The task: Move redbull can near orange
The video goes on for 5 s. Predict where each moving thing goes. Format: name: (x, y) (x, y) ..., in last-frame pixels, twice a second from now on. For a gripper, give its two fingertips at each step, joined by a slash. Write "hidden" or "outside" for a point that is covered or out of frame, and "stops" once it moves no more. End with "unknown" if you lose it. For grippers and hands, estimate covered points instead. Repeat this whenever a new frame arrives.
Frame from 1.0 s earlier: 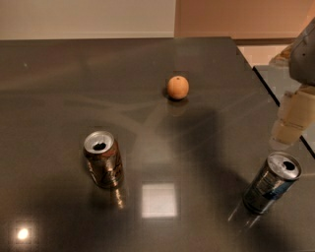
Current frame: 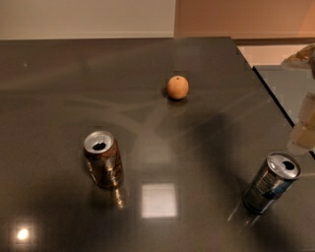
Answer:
silver and blue Red Bull can: (272, 183) (272, 183) (272, 183) (272, 183) (272, 183) (272, 183) (275, 183) (276, 172) (270, 143) (254, 111) (240, 90)
robot gripper: (282, 64)/(293, 150) (291, 80)/(306, 172) (287, 98)/(312, 203) (268, 118)/(303, 225) (256, 126)/(287, 230) (250, 135)/(275, 226) (250, 149)/(263, 209) (251, 142)/(259, 182) (247, 116)/(251, 147) (236, 87)/(236, 113) (226, 68)/(223, 91)

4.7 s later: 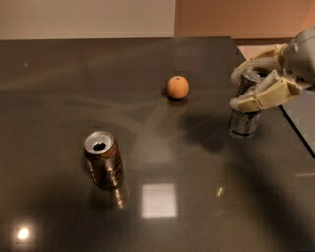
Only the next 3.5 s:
silver and blue Red Bull can: (249, 102) (235, 84) (223, 75) (211, 71) (206, 74) (204, 79) (202, 83) (201, 83)
robot gripper: (233, 80)/(231, 104) (222, 62)/(220, 85) (212, 54)/(209, 75) (201, 51)/(198, 71) (197, 55)/(194, 72) (194, 61)/(192, 78) (193, 65)/(190, 81) (191, 65)/(189, 82)

